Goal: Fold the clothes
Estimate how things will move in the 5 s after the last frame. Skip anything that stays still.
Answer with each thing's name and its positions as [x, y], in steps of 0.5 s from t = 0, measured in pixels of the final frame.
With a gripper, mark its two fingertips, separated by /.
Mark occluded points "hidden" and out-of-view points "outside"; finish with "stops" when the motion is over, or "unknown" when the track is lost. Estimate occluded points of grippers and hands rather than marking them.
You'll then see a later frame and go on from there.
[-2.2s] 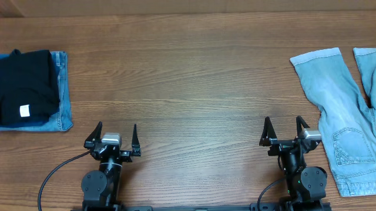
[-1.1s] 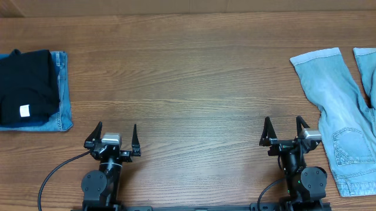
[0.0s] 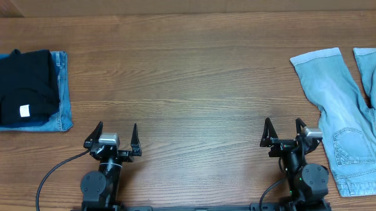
light blue denim shorts: [360, 120] [360, 120] [360, 120] [359, 119] [359, 119] [358, 118] [305, 102] [266, 90] [266, 90] [266, 90] [233, 89]
robot's left gripper: [103, 122]/[136, 124] [98, 108]/[133, 111] [105, 99]/[139, 103] [105, 99]/[138, 102] [105, 99]/[138, 102] [105, 99]/[139, 102] [105, 99]/[139, 102] [106, 99]/[139, 102] [164, 94]/[188, 104] [193, 104]/[209, 107] [177, 93]/[177, 93]
robot's right gripper: [266, 119]/[295, 120] [269, 103]/[301, 108] [318, 106]/[347, 128] [316, 141]/[340, 163] [324, 147]/[343, 164] [335, 160]/[335, 160] [265, 91]/[266, 91] [227, 76]/[244, 78] [305, 90]/[325, 101] [326, 96]/[345, 110] [326, 96]/[344, 110]

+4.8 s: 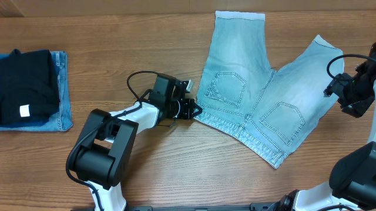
light blue denim shorts: [267, 91] [180, 86] [180, 86] [180, 86] [180, 86] [180, 86] [203, 91] stops
robot's left gripper: [199, 110]/[199, 110] [103, 57]/[115, 52] [121, 99]/[145, 91] [126, 128]/[153, 124] [126, 131]/[153, 127] [126, 132]/[153, 128] [124, 132]/[151, 128] [134, 135]/[159, 129] [162, 153]/[184, 142] [164, 159]/[186, 146] [172, 148]/[178, 144]
robot's right gripper: [326, 96]/[344, 110] [326, 96]/[344, 110] [299, 89]/[318, 101] [255, 100]/[269, 107] [256, 98]/[269, 106] [252, 98]/[252, 99] [295, 101]/[297, 102] [296, 108]/[309, 114] stops

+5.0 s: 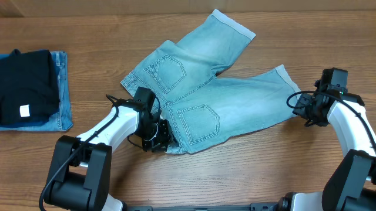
light blue denim shorts: [206, 91] [191, 91] [182, 92] [174, 94] [166, 95] [166, 94] [170, 91] [189, 90] [190, 91] [191, 93] [193, 94]
robot's left gripper: [172, 148]/[178, 144] [147, 139]/[147, 139] [102, 136]/[102, 136] [102, 136]/[102, 136] [102, 136]/[102, 136] [102, 137]/[103, 136] [116, 136]/[116, 135] [129, 137]/[130, 137] [124, 129]/[124, 128] [118, 129]/[118, 129] [107, 126]/[107, 126]
robot's right gripper: [296, 109]/[310, 116] [295, 110]/[308, 117] [272, 108]/[288, 117] [249, 136]/[265, 145] [232, 148]/[245, 155] [240, 145]/[240, 145] [258, 125]/[258, 125] [289, 145]/[289, 145] [291, 140]/[291, 140] [300, 136]/[300, 136] [304, 106]/[304, 106]

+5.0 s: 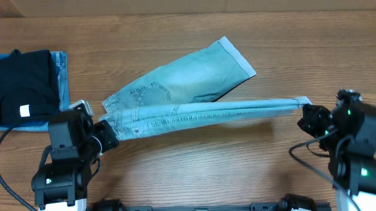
light blue denim shorts: [193, 94] [183, 97] [180, 94] [178, 94] [180, 94] [182, 93] [184, 93] [184, 92] [187, 96] [188, 96] [184, 96]
robot's left gripper: [107, 126]/[107, 126] [104, 112]/[104, 112] [98, 105]/[98, 105] [101, 111]/[101, 111] [102, 120]/[112, 114] [105, 131]/[116, 124] [117, 124]/[125, 119] [124, 117]/[125, 117] [148, 130]/[149, 130] [133, 139]/[133, 139] [121, 140]/[121, 139]
robot's right gripper: [304, 106]/[304, 106] [282, 100]/[282, 100] [271, 86]/[271, 86] [265, 67]/[265, 67] [265, 67]/[265, 67] [265, 68]/[265, 68] [266, 68]/[266, 68] [266, 68]/[266, 68] [267, 68]/[267, 68] [272, 51]/[272, 51] [256, 43]/[256, 43]

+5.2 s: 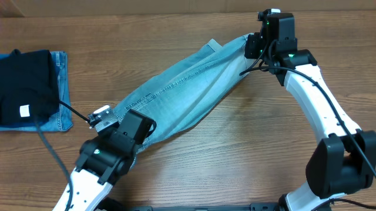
light blue denim shorts: [182, 96] [180, 95] [179, 97] [181, 97] [189, 101] [198, 107] [208, 111] [217, 109] stops
robot's left gripper: [116, 137]/[116, 137] [95, 134]/[106, 126] [119, 110]/[123, 108] [135, 123]/[141, 121] [128, 124]/[133, 123] [119, 119]/[132, 115] [122, 108]/[141, 106] [128, 93]/[148, 92] [130, 94]/[150, 93] [131, 98]/[151, 97] [131, 98]/[151, 97]
robot's right gripper: [252, 41]/[252, 41] [230, 36]/[249, 37] [242, 56]/[253, 57] [231, 67]/[247, 68] [243, 79]/[244, 79] [273, 105]/[274, 106] [278, 114]/[279, 114] [291, 93]/[301, 97] [284, 75]/[310, 82] [269, 74]/[290, 79] [268, 75]/[286, 79]

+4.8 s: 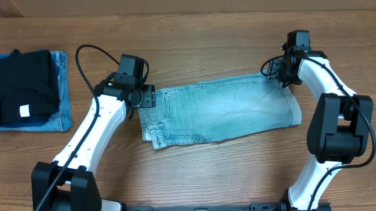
light blue denim shorts: [218, 110] [218, 110] [218, 110] [221, 105] [221, 103] [220, 102] [214, 101] [213, 101] [220, 103] [228, 106] [235, 108]
robot's left gripper: [131, 98]/[151, 97] [131, 100]/[151, 98] [131, 100]/[151, 98] [131, 100]/[151, 98] [136, 100]/[154, 99] [141, 99]/[158, 98] [130, 104]/[147, 100] [130, 106]/[147, 101] [130, 107]/[147, 103] [132, 108]/[157, 102] [137, 106]/[160, 101]
robot's right gripper: [270, 74]/[288, 78] [271, 77]/[287, 81] [280, 79]/[280, 79] [279, 56]/[286, 58] [276, 75]/[284, 77] [276, 77]/[283, 79] [273, 78]/[285, 82] [278, 84]/[300, 95] [273, 92]/[274, 93] [302, 101]/[303, 102] [314, 105]/[314, 106]

